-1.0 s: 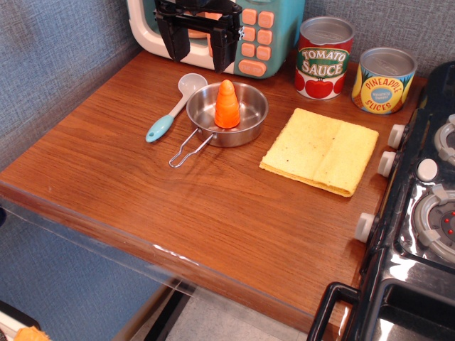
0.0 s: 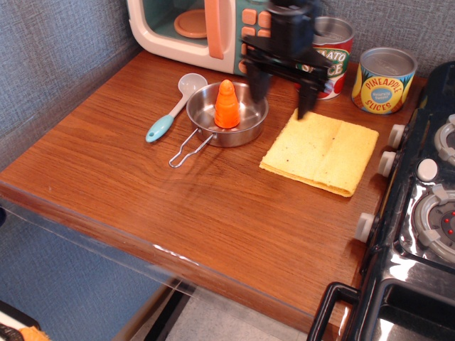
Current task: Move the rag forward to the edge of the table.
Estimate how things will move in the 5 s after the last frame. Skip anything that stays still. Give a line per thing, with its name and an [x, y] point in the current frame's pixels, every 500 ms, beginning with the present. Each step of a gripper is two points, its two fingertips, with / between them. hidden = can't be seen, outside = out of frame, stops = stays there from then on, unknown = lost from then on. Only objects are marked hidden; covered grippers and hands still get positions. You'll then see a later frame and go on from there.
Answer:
yellow folded rag: [321, 151] [322, 148] [325, 145] [314, 157] [296, 172] [284, 190] [277, 212] [274, 224] [269, 233] [261, 242] [259, 244]
black robot gripper: [257, 102]/[301, 118] [284, 131]/[327, 143] [292, 135]/[336, 148] [282, 144]/[324, 160] [265, 156]/[304, 176] [253, 172]/[292, 194] [244, 193]/[286, 216] [240, 203]/[283, 227] [235, 211]/[280, 235] [226, 191]/[277, 215] [228, 164]/[280, 185]

